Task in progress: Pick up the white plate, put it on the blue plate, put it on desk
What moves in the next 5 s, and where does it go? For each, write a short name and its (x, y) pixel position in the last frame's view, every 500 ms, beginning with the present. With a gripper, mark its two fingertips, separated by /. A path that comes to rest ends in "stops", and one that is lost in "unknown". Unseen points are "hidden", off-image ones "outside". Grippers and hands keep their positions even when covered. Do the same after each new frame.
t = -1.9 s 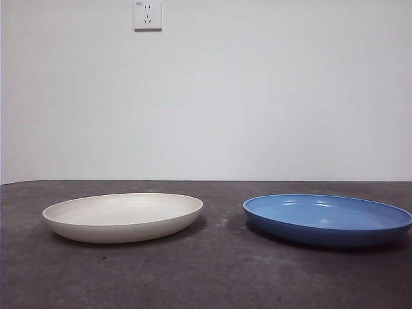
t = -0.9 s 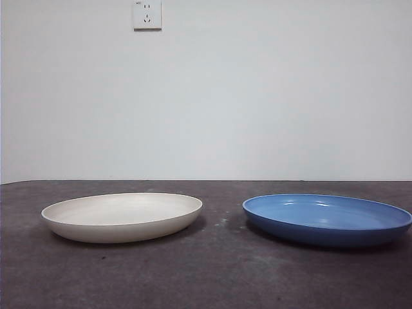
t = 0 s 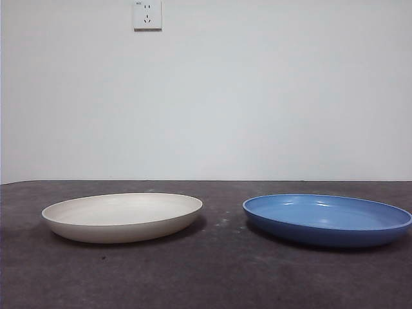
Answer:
left gripper: outside outside outside outside (24, 27)/(41, 33) (21, 105)/(69, 87) (35, 164)/(87, 145) (40, 200)/(92, 186) (44, 214)/(93, 204) (55, 213)/(78, 210) (59, 212)/(66, 213)

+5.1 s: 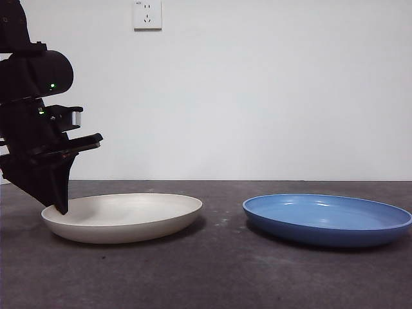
white plate: (122, 218) (128, 199) (164, 132) (239, 120) (297, 157) (321, 197) (326, 209) stops
left gripper: (59, 212)/(64, 214) (63, 189)/(70, 191) (96, 126)/(104, 128) (166, 118)/(172, 119) (220, 151)/(226, 152) (241, 184)/(249, 184) (232, 157)/(248, 151) (205, 68)/(233, 52) outside outside outside

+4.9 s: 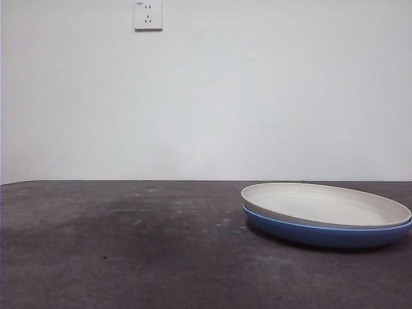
white plate: (326, 209) (326, 209) (326, 209) (326, 209) (325, 208) (320, 205) (312, 149) (260, 129) (223, 169) (203, 198) (204, 205)
blue plate: (327, 220) (327, 220) (327, 220) (327, 220) (326, 220) (322, 216) (313, 159) (261, 140) (224, 180) (204, 209) (206, 215)
right gripper: outside (388, 120)/(411, 136) (368, 174)/(411, 189) (371, 207)/(408, 218) (380, 214)/(395, 215) (382, 207)/(394, 207) (374, 152)/(386, 151) (322, 134)/(334, 133) (286, 173)/(298, 173) (267, 203)/(278, 203) (262, 205)/(283, 214)

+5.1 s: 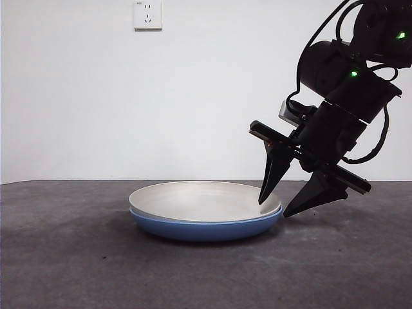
right gripper: (260, 204)/(285, 216) (260, 153)/(288, 168) (288, 65)/(317, 86) (345, 10)/(375, 43) (372, 3)/(393, 32) (378, 11)/(385, 20) stops

